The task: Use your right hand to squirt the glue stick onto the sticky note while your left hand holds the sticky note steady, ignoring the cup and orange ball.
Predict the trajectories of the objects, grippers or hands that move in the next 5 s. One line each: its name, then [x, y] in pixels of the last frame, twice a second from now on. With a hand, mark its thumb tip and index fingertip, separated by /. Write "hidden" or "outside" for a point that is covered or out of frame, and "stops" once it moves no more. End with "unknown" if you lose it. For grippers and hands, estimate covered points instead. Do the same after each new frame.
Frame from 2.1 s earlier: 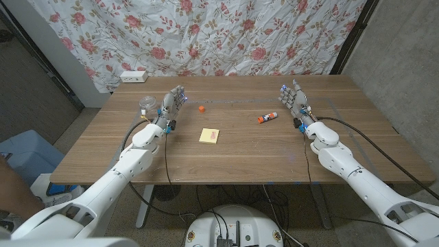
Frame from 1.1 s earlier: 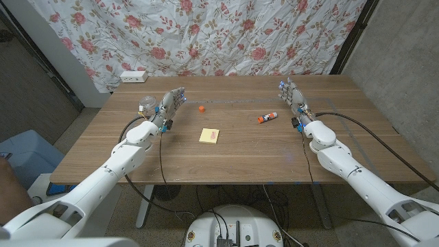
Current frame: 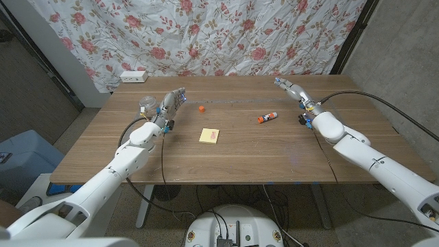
left robot hand: [180, 89]/[185, 88] [179, 91]/[183, 90] [178, 93]/[182, 91] [178, 94]/[182, 93] [177, 95]/[182, 94] [176, 97]/[181, 95] stops
right robot hand: [276, 83]/[276, 78] [269, 90]/[271, 80] [265, 97]/[266, 82] [265, 103]/[262, 86] [266, 107]/[261, 90] [266, 110]/[260, 95] [267, 114]/[260, 100] [268, 119]/[260, 105] [270, 121]/[261, 110] [270, 123]/[261, 113] [270, 122]/[261, 114]

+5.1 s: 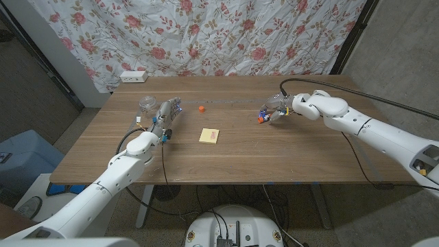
glue stick with orange end: [268, 117] [268, 117] [268, 117] [268, 117] [268, 117] [268, 117] [267, 116] [266, 114] [265, 111] [264, 107] [261, 105]
right robot hand: [270, 122]/[261, 114] [269, 121]/[261, 115] [269, 120]/[262, 115] [269, 120]/[263, 115] [269, 120]/[264, 115] [268, 119]/[263, 115] [268, 118]/[263, 114] [267, 115]/[263, 111] [266, 112]/[263, 108] [265, 108]/[261, 105] [263, 107]/[259, 102]

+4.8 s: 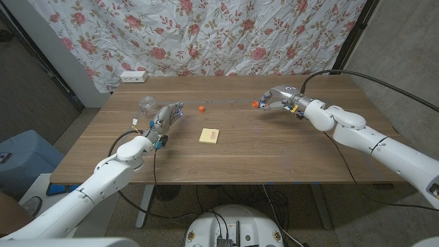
left robot hand: [177, 106]/[183, 104] [178, 107]/[184, 104] [180, 108]/[185, 104] [182, 109]/[186, 105] [186, 111]/[189, 105] [190, 115]/[193, 107] [193, 119]/[197, 110] [195, 124]/[200, 114] [197, 131]/[202, 120] [198, 136]/[203, 126] [198, 140]/[203, 130]

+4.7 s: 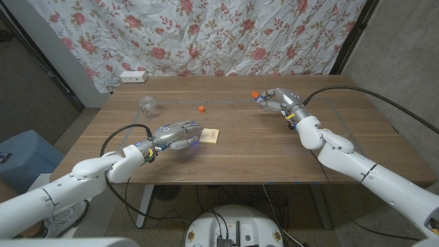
glue stick with orange end: [260, 102] [260, 101] [260, 101] [260, 101] [259, 101] [255, 101] [249, 101] [244, 102] [240, 104] [236, 107] [231, 110]
left robot hand: [198, 138]/[203, 128] [198, 141]/[204, 131] [198, 144]/[205, 135] stops
right robot hand: [261, 104]/[259, 99] [261, 104]/[259, 99] [261, 104]/[259, 98] [261, 104]/[259, 98] [259, 104]/[258, 98] [255, 104]/[254, 98] [250, 104]/[249, 99] [245, 106]/[244, 100] [241, 108]/[239, 102] [236, 111]/[235, 105] [232, 114]/[230, 108]

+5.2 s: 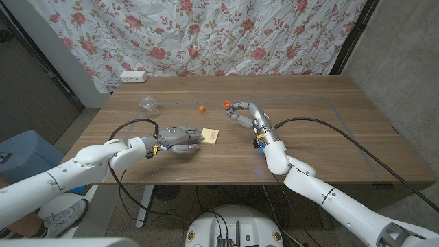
glue stick with orange end: [229, 111] [225, 115] [221, 118] [217, 120] [213, 121] [211, 123] [210, 125] stops
right robot hand: [230, 115]/[228, 109] [226, 119]/[224, 113] [222, 123]/[220, 116] [218, 125]/[216, 118] [214, 126]/[212, 120] [213, 128]/[210, 122] [212, 129]/[210, 123] stops

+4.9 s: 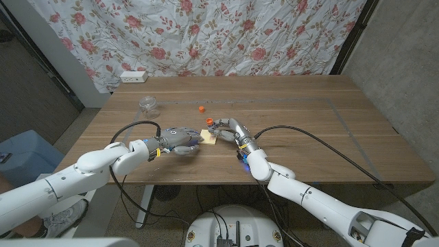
glue stick with orange end: [211, 128] [211, 129] [211, 130] [211, 131] [211, 132] [210, 132] [210, 132] [209, 131] [211, 127] [212, 123] [214, 118]
right robot hand: [213, 132]/[211, 126] [212, 133]/[210, 127] [212, 134]/[210, 128] [211, 134]/[210, 129] [211, 135]/[210, 129] [211, 136]/[209, 130] [210, 135]/[209, 130] [210, 134]/[209, 129] [212, 131]/[210, 125] [213, 127]/[211, 121] [216, 123]/[213, 116]

